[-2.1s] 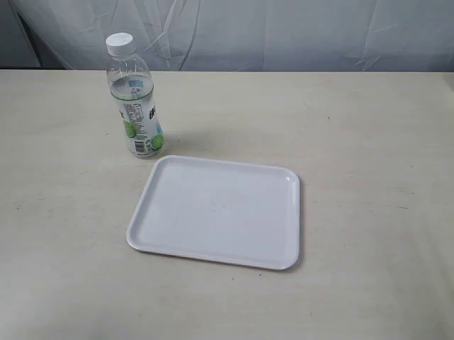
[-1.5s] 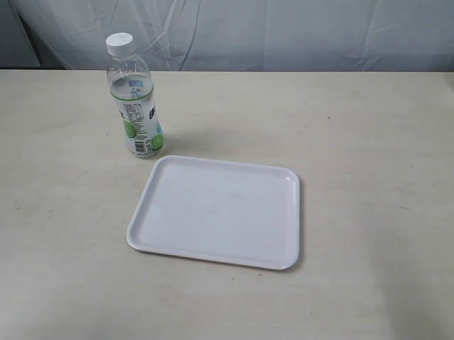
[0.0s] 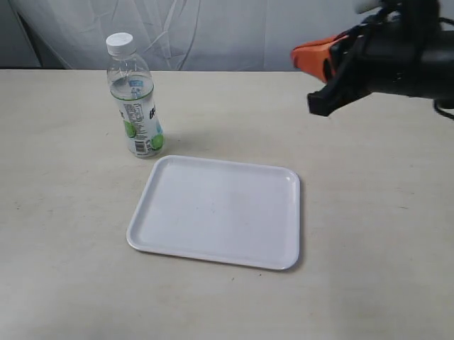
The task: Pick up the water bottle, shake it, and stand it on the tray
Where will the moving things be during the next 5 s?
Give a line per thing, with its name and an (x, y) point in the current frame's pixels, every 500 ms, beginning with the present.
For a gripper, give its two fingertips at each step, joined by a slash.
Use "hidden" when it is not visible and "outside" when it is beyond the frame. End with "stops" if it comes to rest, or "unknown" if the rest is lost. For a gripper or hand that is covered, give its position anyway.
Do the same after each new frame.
clear water bottle with white cap: (135, 103) (135, 103) (135, 103) (134, 103) (132, 102) (132, 102) (131, 101) (123, 86) (128, 55) (179, 26) (220, 22)
robot's right gripper: (304, 53)/(304, 53) (142, 131)/(172, 90) (131, 122)/(166, 83) (118, 105)/(153, 70) (97, 113)/(133, 76) (108, 118)/(148, 85) (106, 119)/(146, 86) (112, 108)/(141, 96) (61, 25)/(99, 7) (147, 64)/(189, 38) (194, 136)/(237, 108)

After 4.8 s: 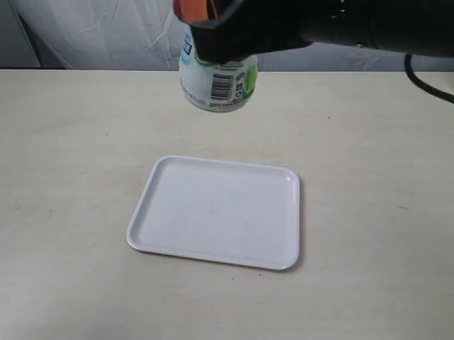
clear water bottle with white cap: (216, 11) (228, 39) (243, 66) (259, 168) (233, 123) (265, 108) (249, 112) (233, 117) (256, 105) (232, 125) (221, 168)
robot's right gripper: (176, 4)/outside (190, 43)/(246, 13) (210, 160)/(252, 128) (222, 195)/(261, 163) (196, 146)/(239, 111) (225, 130)/(267, 109) (172, 177)/(214, 138) (183, 150)/(228, 122) (230, 118)/(274, 97) (199, 133)/(240, 111) (193, 190)/(227, 169)

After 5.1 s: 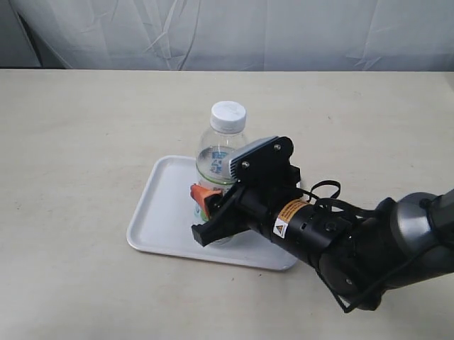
robot's right gripper: (193, 191)/(227, 170) (194, 195)/(227, 171) (191, 195)/(236, 164) (186, 164)/(235, 131) (189, 133)/(243, 99) (201, 85)/(246, 60) (268, 78)/(268, 78) (360, 14)/(360, 14) outside outside outside

